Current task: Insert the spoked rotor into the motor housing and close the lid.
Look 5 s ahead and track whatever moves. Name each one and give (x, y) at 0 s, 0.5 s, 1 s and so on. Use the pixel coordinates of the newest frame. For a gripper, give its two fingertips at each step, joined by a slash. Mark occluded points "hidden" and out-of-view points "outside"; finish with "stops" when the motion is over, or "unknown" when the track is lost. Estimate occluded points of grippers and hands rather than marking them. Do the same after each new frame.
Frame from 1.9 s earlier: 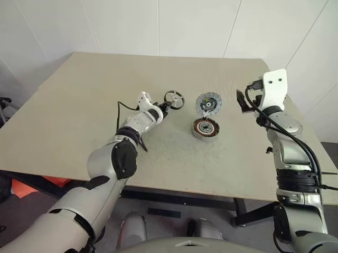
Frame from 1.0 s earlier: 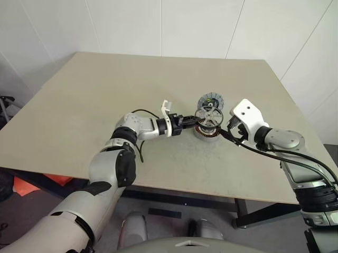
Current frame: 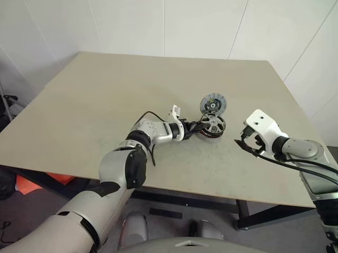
spoked rotor: (213, 124) (211, 125) (209, 130) (208, 130) (209, 131) (206, 130) stops
gray motor lid: (213, 105) (213, 105) (220, 110) (219, 110) (220, 110) (219, 109) stops
left gripper: (206, 124)/(205, 127) (205, 123)/(204, 126) (196, 120)/(190, 125) (184, 115)/(182, 117) (173, 111)/(171, 113) (171, 109)/(170, 111) (171, 109)/(170, 111) (169, 109)/(167, 111) (168, 110)/(166, 112) stops
right gripper: (234, 140)/(246, 129) (233, 136)/(246, 125) (230, 130)/(242, 120) (211, 124)/(228, 110) (204, 125)/(208, 123) (202, 130)/(204, 128) (203, 127)/(205, 125) (203, 127)/(205, 125) (204, 116)/(206, 115) (209, 114)/(211, 113) (207, 122)/(209, 120)

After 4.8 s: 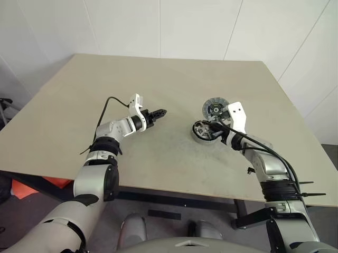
right gripper: (209, 125)/(211, 123) (204, 117)/(207, 115) (204, 121)/(206, 119) (204, 117)/(206, 115) (205, 115)/(207, 113) (204, 114)/(206, 113) (197, 124)/(199, 122) (207, 111)/(209, 110) (206, 124)/(209, 122) (201, 124)/(203, 122) (199, 125)/(201, 123)

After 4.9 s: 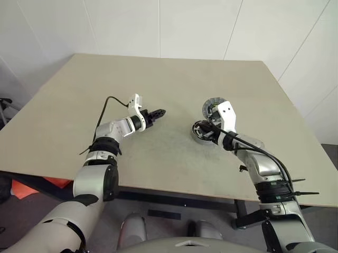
spoked rotor: (205, 130) (206, 130) (206, 130) (206, 130) (205, 128) (204, 127) (197, 125) (190, 126) (185, 127) (182, 128) (182, 128)
round motor housing: (204, 133) (205, 133) (206, 133) (206, 132) (204, 130) (203, 128) (196, 127) (189, 128) (184, 130) stops
gray motor lid: (217, 109) (217, 109) (217, 109) (218, 109) (220, 110) (222, 110) (219, 116) (215, 121) (211, 122) (206, 120) (206, 120)
left gripper: (166, 111)/(164, 113) (165, 111)/(164, 114) (165, 112)/(163, 114) (164, 112)/(163, 115) (163, 113)/(162, 116) (162, 114)/(161, 117) (162, 115)/(160, 117) (160, 115)/(159, 117) (159, 115)/(158, 117) (159, 115)/(158, 117) (163, 116)/(161, 118)
right gripper: (198, 124)/(200, 122) (204, 128)/(205, 126) (209, 131)/(210, 129) (212, 133)/(213, 131) (209, 132)/(210, 130) (207, 132)/(208, 129) (194, 133)/(195, 128) (185, 135)/(186, 127) (174, 139)/(179, 125) (169, 137)/(178, 120) (214, 116)/(220, 106)

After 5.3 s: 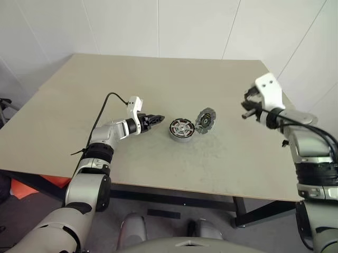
gray motor lid: (205, 121) (204, 120) (194, 121) (183, 128) stops
left gripper: (165, 117)/(163, 119) (164, 116)/(162, 118) (158, 112)/(157, 114) (156, 109)/(155, 112) (159, 110)/(158, 112) stops
right gripper: (241, 103)/(245, 98) (215, 122)/(217, 120) (197, 120)/(199, 118) (187, 125)/(189, 123) (187, 124)/(190, 121) (177, 131)/(192, 119) (175, 132)/(189, 121) stops

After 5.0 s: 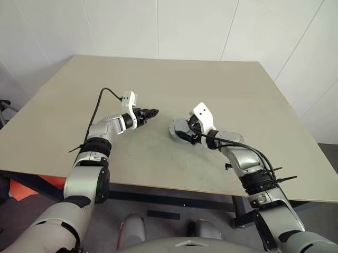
round motor housing: (182, 131) (183, 131) (184, 132) (184, 132) (186, 133) (187, 134) (186, 134) (184, 133) (182, 133) (181, 130) (180, 109)
gray motor lid: (182, 129) (183, 129) (184, 129) (184, 130) (186, 131) (187, 131) (186, 131) (184, 131) (182, 130) (181, 127) (180, 107)
left gripper: (159, 111)/(157, 113) (178, 121)/(177, 123) (181, 121)/(179, 123) (181, 122)/(179, 124) (182, 123)/(181, 125) (183, 123)/(182, 125) (182, 123)/(181, 125) (180, 122)/(178, 124) (177, 120)/(176, 122) (174, 118)/(173, 120) (166, 111)/(165, 113)
right gripper: (175, 131)/(187, 121) (176, 132)/(188, 121) (177, 132)/(189, 121) (177, 132)/(189, 122) (184, 125)/(197, 116) (199, 120)/(213, 119) (197, 132)/(202, 134) (184, 125)/(191, 134) (179, 126)/(184, 136) (178, 122)/(183, 134) (180, 101)/(182, 113)

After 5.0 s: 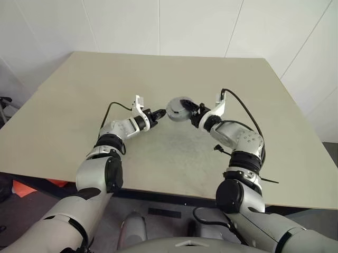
round motor housing: (180, 109) (177, 95) (171, 94) (169, 97) (170, 97) (170, 98) (129, 93) (113, 108) (106, 112) stops
gray motor lid: (180, 107) (177, 92) (171, 91) (169, 95) (170, 94) (170, 94) (130, 91) (113, 106) (106, 110) stops
left gripper: (166, 111)/(165, 113) (154, 97)/(152, 107) (158, 88)/(163, 106) (163, 83)/(164, 105) (166, 87)/(166, 102) (166, 87)/(166, 103) (124, 85)/(126, 99) (108, 100)/(110, 111) (83, 98)/(87, 112) (94, 98)/(101, 112) (133, 103)/(143, 115)
right gripper: (180, 101)/(182, 113) (179, 86)/(181, 100) (172, 85)/(175, 99) (170, 88)/(173, 103) (170, 87)/(173, 102) (171, 79)/(175, 102) (180, 82)/(184, 98) (180, 84)/(186, 100) (181, 87)/(186, 102) (189, 94)/(197, 103) (201, 104)/(213, 103)

